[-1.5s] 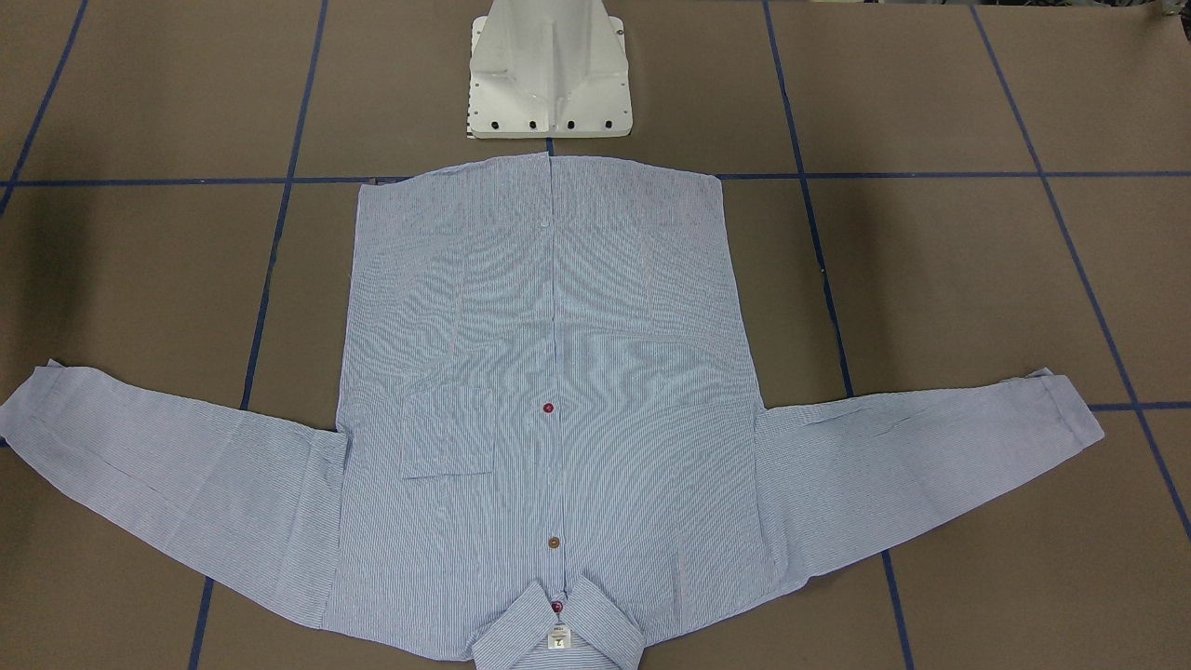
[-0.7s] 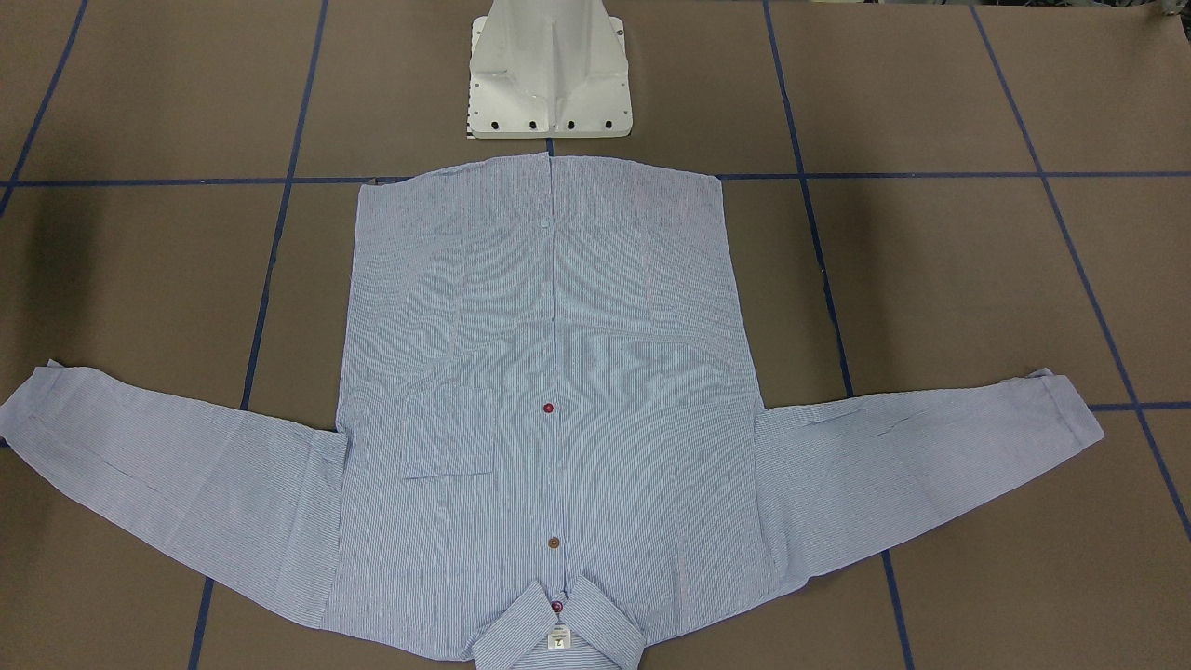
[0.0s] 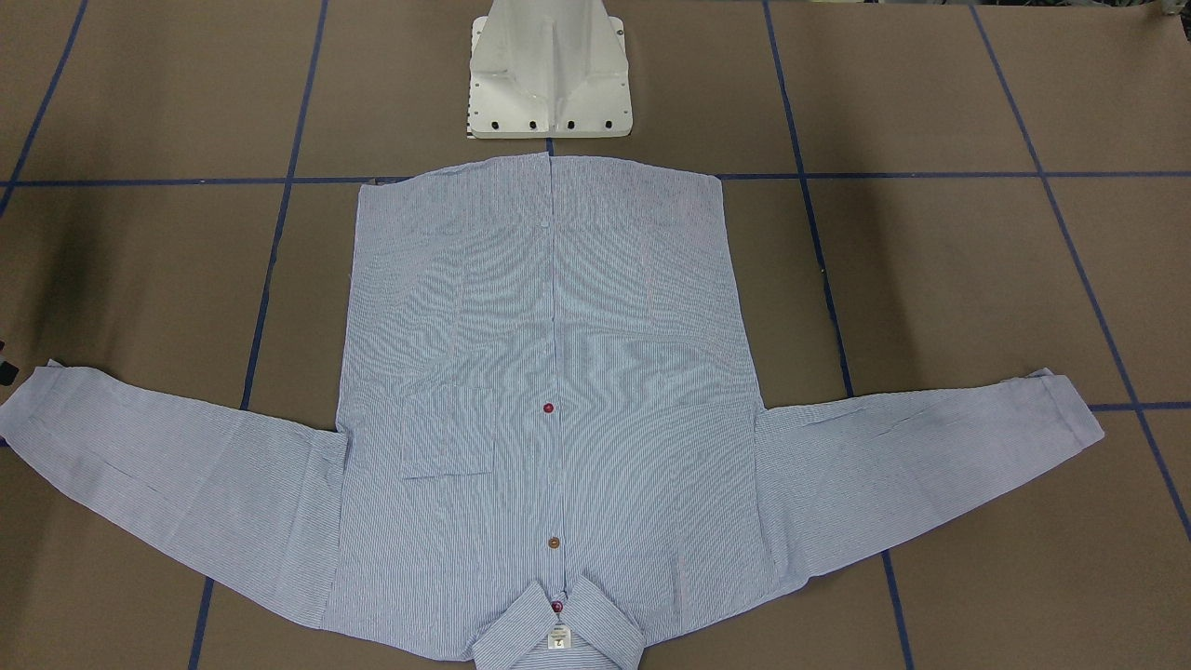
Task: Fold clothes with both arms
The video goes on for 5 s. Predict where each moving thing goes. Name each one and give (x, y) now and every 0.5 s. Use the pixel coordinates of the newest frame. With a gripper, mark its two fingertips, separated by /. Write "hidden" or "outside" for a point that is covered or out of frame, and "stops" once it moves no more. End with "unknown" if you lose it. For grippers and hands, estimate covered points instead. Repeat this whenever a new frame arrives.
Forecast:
light blue striped shirt: (547, 426) (547, 426) (547, 426) (547, 426) (547, 426) (547, 426) (547, 426) (548, 426) (550, 426) (559, 426) (578, 426)
robot's right gripper: (12, 379)/outside (54, 392)/(8, 375) (52, 378)/(17, 358) (47, 376)/(16, 356) (50, 380)/(19, 360) (53, 383)/(22, 363) (55, 382)/(28, 365) (50, 378)/(41, 372) (58, 373)/(57, 373) (154, 396)/(154, 396) (341, 404)/(340, 404)

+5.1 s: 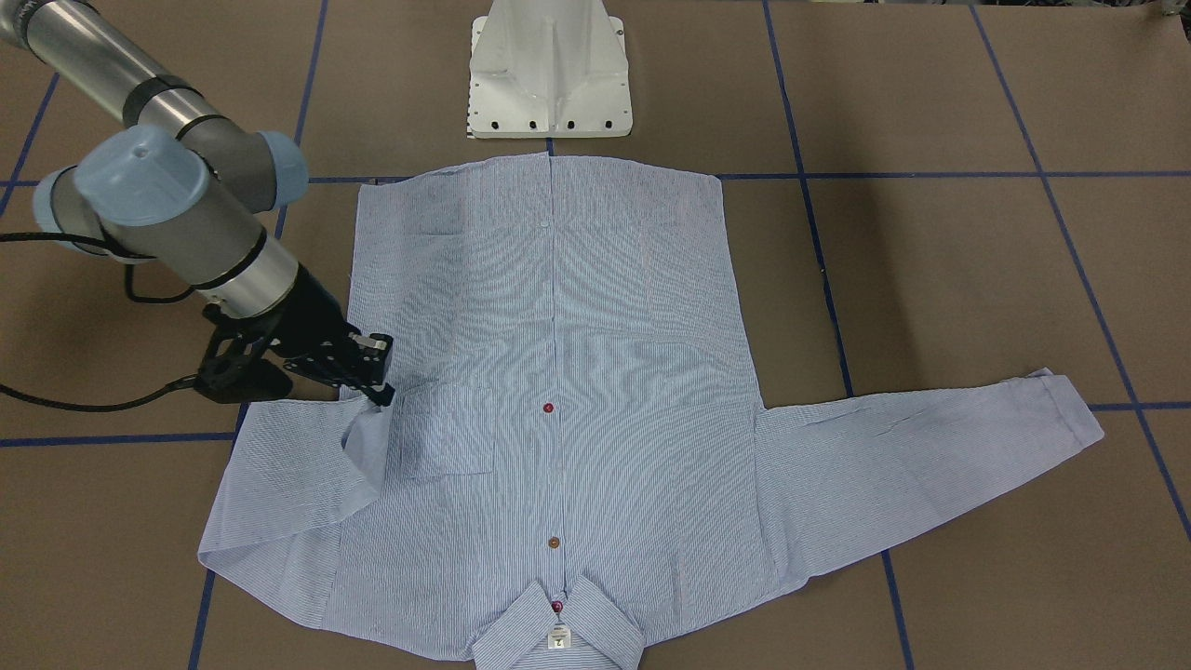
light blue striped shirt: (583, 426) (593, 424) (603, 423) (614, 421) stops
robot's left gripper: outside outside outside outside outside outside outside outside/(1168, 278) (1163, 343)/(1106, 336) (1105, 377)/(1062, 373) (1060, 375)/(1030, 372)
robot's right gripper: (388, 401)/(387, 401) (538, 391)/(537, 391) (617, 386)/(616, 386) (636, 382)/(635, 382) (651, 388)/(651, 388) (664, 402)/(657, 402) (714, 395)/(640, 395) (626, 420)/(554, 412) (510, 418)/(444, 409) (481, 416)/(416, 407) (476, 420)/(411, 411)

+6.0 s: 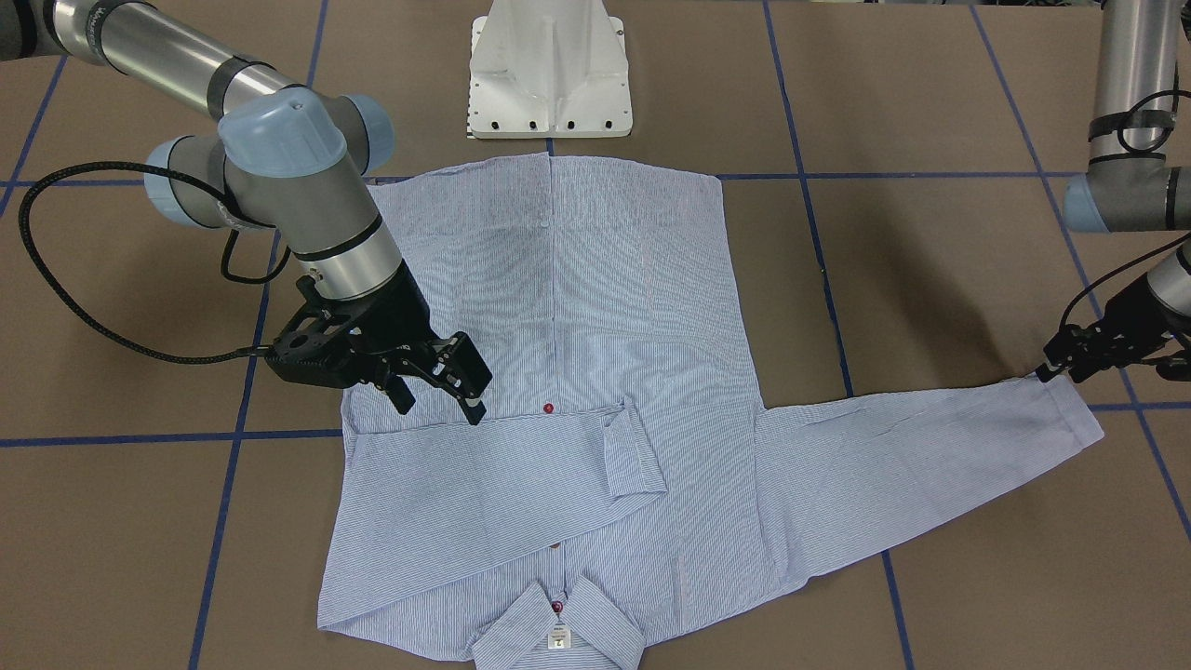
light blue striped shirt: (614, 421) (614, 421) (614, 421) (600, 421) (585, 420) (573, 419) (561, 417) stops
robot's left gripper: (1073, 377)/(1037, 376) (1056, 382)/(1050, 382) (1036, 395)/(1035, 395) (944, 445)/(944, 445) (720, 437)/(719, 437) (592, 424)/(591, 424) (535, 415)/(535, 415) (502, 409)/(497, 409) (493, 400)/(465, 401) (535, 379)/(482, 379) (632, 358)/(582, 353)
robot's right gripper: (477, 421)/(411, 411) (476, 420)/(411, 410) (466, 422)/(402, 411) (414, 431)/(350, 420) (352, 438)/(288, 426) (307, 426)/(244, 415) (296, 421)/(233, 410) (269, 399)/(209, 388) (258, 389)/(199, 381) (282, 384)/(230, 370) (364, 304)/(323, 289)

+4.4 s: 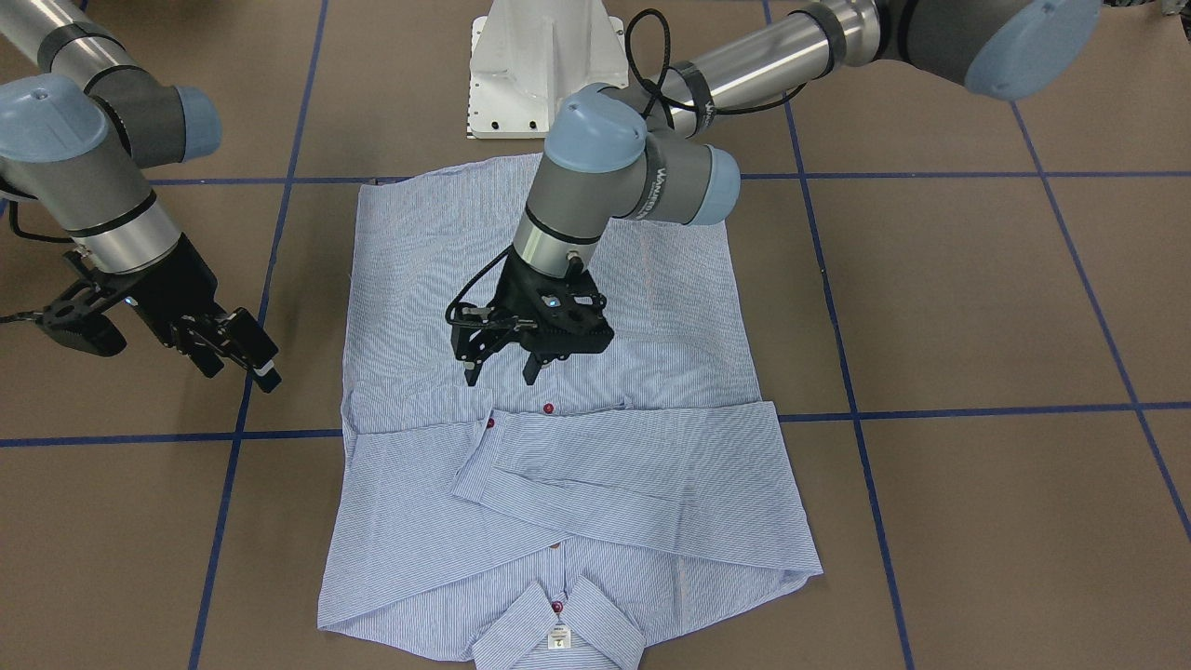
robot's left gripper: (523, 384)/(469, 385) (618, 357)/(568, 353) (729, 373)/(679, 365) (758, 376)/(707, 367) (762, 374)/(709, 365) (763, 373)/(710, 364) (763, 373)/(709, 364) (763, 373)/(710, 364) (764, 326)/(715, 323) (740, 239)/(690, 240) (727, 202)/(684, 209)
robot's right gripper: (273, 387)/(220, 374) (354, 319)/(311, 303) (420, 227)/(379, 212) (411, 201)/(376, 184) (390, 198)/(358, 181) (386, 198)/(353, 182) (385, 199)/(359, 187) (372, 195)/(372, 195) stops

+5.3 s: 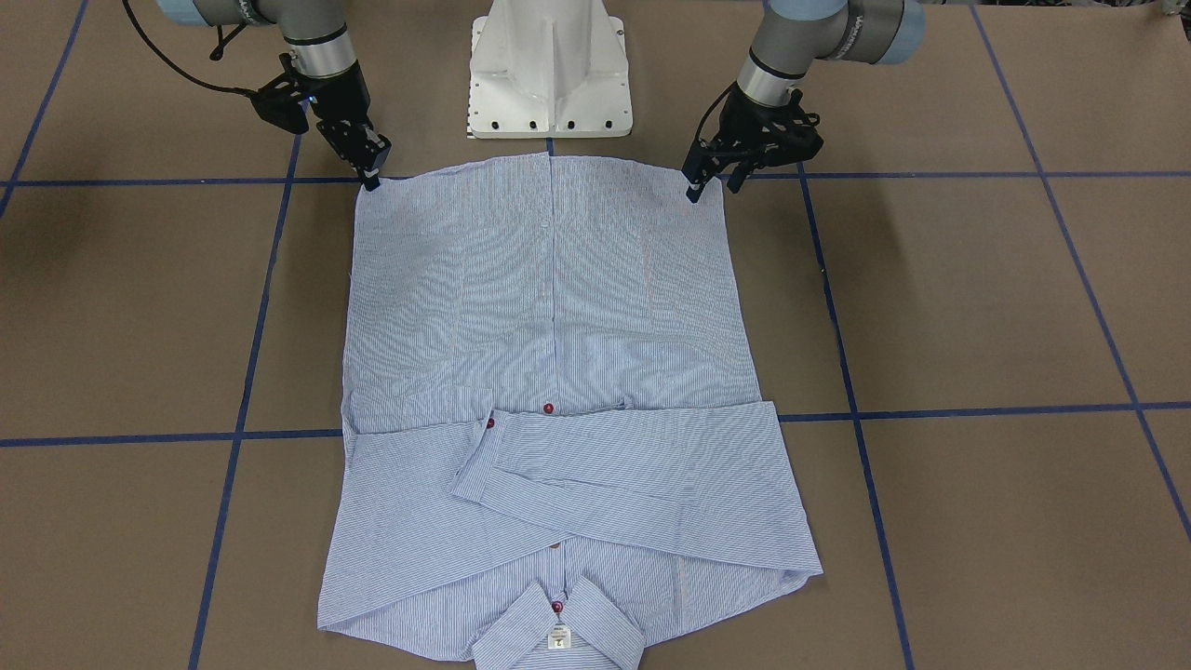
light blue striped shirt: (556, 417) (556, 417) (556, 417) (557, 413) (558, 406) (560, 398) (563, 383) (564, 374) (564, 377) (565, 387) (566, 396)
robot's left gripper: (729, 192)/(689, 201) (720, 183)/(686, 191) (721, 185)/(688, 193) (708, 190)/(697, 194) (699, 186)/(699, 187) (699, 159)/(699, 159) (711, 133)/(711, 133) (706, 123)/(706, 123) (731, 155)/(731, 155) (763, 165)/(762, 165) (774, 177)/(774, 177)
robot's right gripper: (374, 190)/(373, 190) (373, 191)/(372, 191) (372, 192)/(372, 191) (373, 191)/(372, 191) (373, 191)/(373, 191) (381, 175)/(380, 175) (380, 146)/(379, 146) (378, 149)/(378, 149) (351, 185)/(351, 185) (320, 206)/(320, 206) (320, 217)/(319, 217)

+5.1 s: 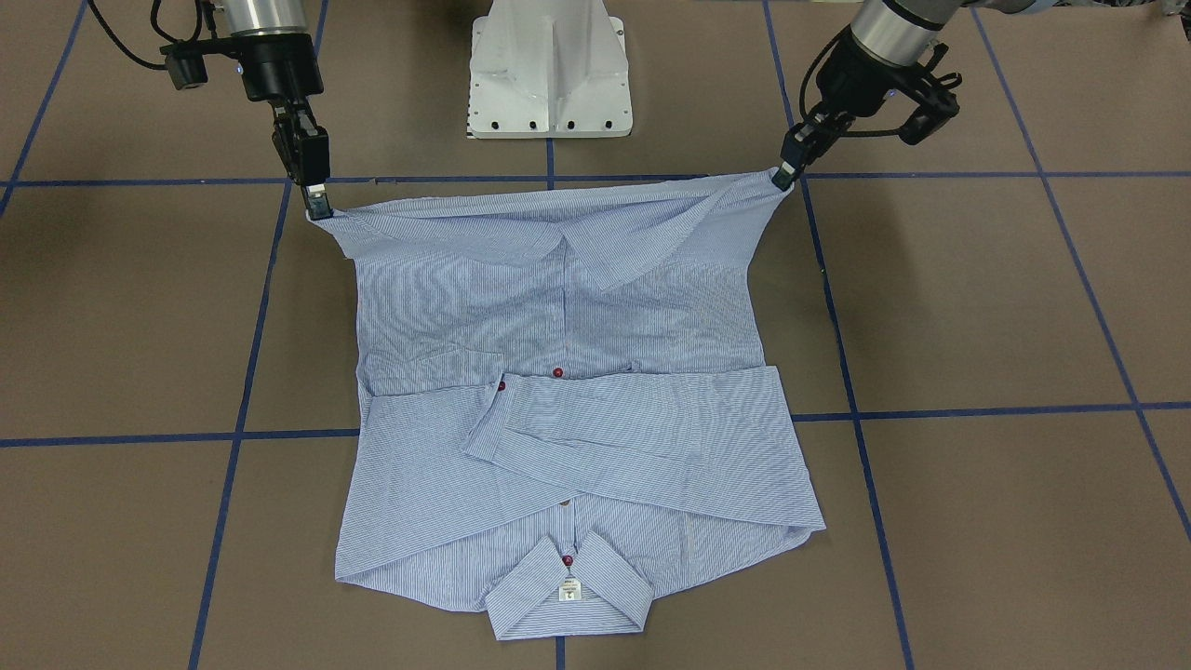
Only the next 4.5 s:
light blue striped shirt: (566, 398) (571, 442) (572, 455) (573, 463) (574, 470) (575, 476) stops
robot's left gripper: (779, 190)/(779, 190) (783, 274)/(783, 274) (817, 331)/(816, 331) (816, 390)/(815, 390) (830, 473)/(829, 473) (821, 524)/(820, 525) (832, 537)/(831, 538) (832, 540)/(831, 541) (835, 538)/(829, 544) (847, 545)/(838, 554)
robot's right gripper: (323, 224)/(322, 224) (332, 289)/(332, 289) (316, 353)/(315, 352) (334, 426)/(333, 426) (333, 475)/(333, 474) (350, 507)/(350, 506) (339, 537)/(338, 536) (318, 555)/(317, 554) (317, 558)/(317, 557) (339, 565)/(332, 552)

